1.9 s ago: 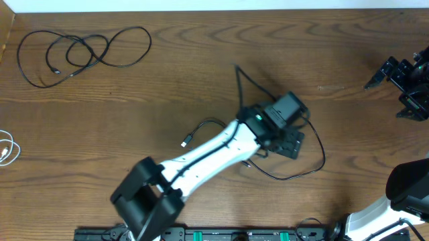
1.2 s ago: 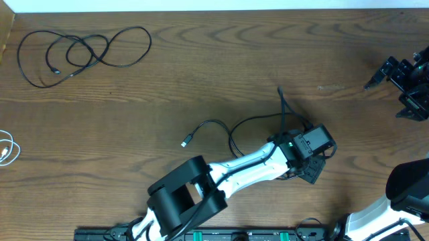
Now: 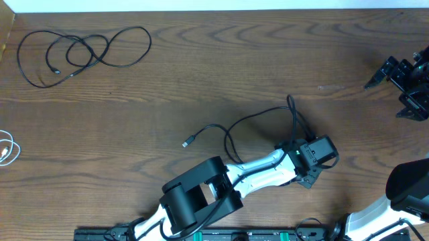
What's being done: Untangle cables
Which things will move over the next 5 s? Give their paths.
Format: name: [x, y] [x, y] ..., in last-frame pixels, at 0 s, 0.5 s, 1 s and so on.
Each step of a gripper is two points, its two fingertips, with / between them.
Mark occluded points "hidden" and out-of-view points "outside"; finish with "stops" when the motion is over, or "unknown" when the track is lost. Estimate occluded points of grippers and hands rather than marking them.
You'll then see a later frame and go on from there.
shorter black USB cable: [259, 141] [216, 123] [188, 129] [158, 132] [128, 136] [119, 140] [128, 138] [131, 137] [132, 137] [135, 137] [143, 111]
robot's left gripper: [306, 177]/[307, 178] [266, 133]/[267, 133] [202, 107]/[203, 107] [126, 103]/[126, 102] [85, 110]/[86, 108] [65, 140]/[74, 108] [91, 130]/[107, 103] [107, 117]/[123, 98] [123, 96]/[137, 80] [130, 96]/[134, 93] [131, 49]/[132, 48]

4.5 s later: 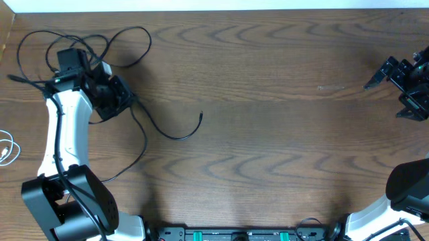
shorter black USB cable: [135, 137] [143, 111] [140, 72] [143, 71] [139, 83] [125, 102] [112, 114] [107, 119] stops
robot's left gripper: [130, 96]/[134, 93] [131, 49]/[132, 48] [126, 20]/[127, 19] [129, 10]/[129, 9] [95, 37]/[95, 36] [67, 70]/[67, 69] [22, 139]/[27, 105] [59, 111]/[72, 81] [137, 102]/[165, 94] [148, 122]/[174, 122] [160, 127]/[183, 128]

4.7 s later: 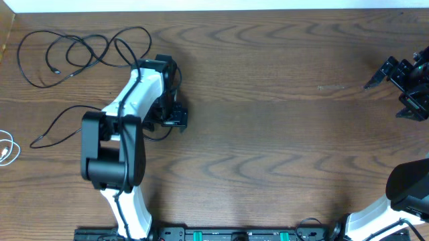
shorter black USB cable: [107, 119] [103, 119] [100, 118] [99, 117] [100, 114] [102, 111] [103, 110] [103, 113] [102, 116] stops
robot's left gripper: [155, 128]/[181, 129] [162, 126]/[178, 128] [168, 126]/[169, 127] [152, 98]/[154, 98] [98, 90]/[112, 78] [82, 98]/[92, 84] [96, 97]/[105, 83] [102, 96]/[102, 95] [89, 122]/[89, 122] [76, 146]/[76, 145] [50, 145]/[51, 144]

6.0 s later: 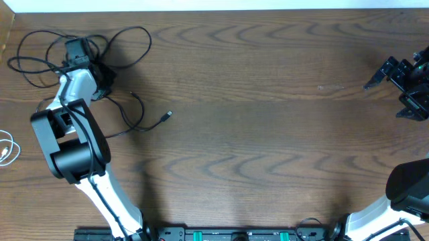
shorter black USB cable: [103, 118] [97, 124] [90, 133] [89, 137] [89, 140] [88, 139] [89, 139] [91, 139] [94, 138] [97, 136] [99, 135]
robot's left gripper: [102, 78]/[103, 77] [103, 81]/[104, 80] [76, 107]/[77, 107] [77, 115]/[78, 115] [88, 128]/[89, 127] [55, 112]/[56, 111] [7, 169]/[7, 167] [14, 182]/[14, 181] [12, 186]/[12, 185] [27, 166]/[28, 165] [31, 161]/[32, 160]

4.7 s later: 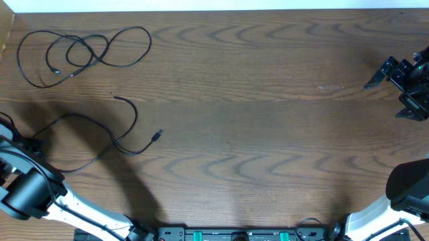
robot's left gripper: [30, 162]/[31, 161] [34, 155]/[34, 154] [78, 98]/[78, 97] [184, 106]/[186, 106] [164, 138]/[166, 138] [125, 194]/[161, 202] [118, 197]/[157, 206] [115, 163]/[157, 176] [117, 144]/[158, 154] [120, 139]/[160, 149] [123, 132]/[162, 142]

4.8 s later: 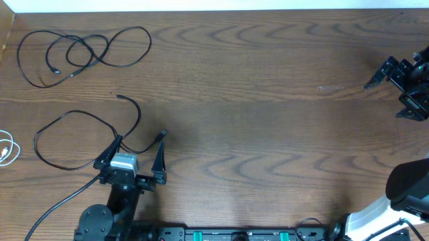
robot's left gripper: [122, 135]/[161, 145] [126, 130]/[163, 138] [124, 129]/[160, 134] [118, 129]/[154, 131] [121, 136]/[154, 134] stops

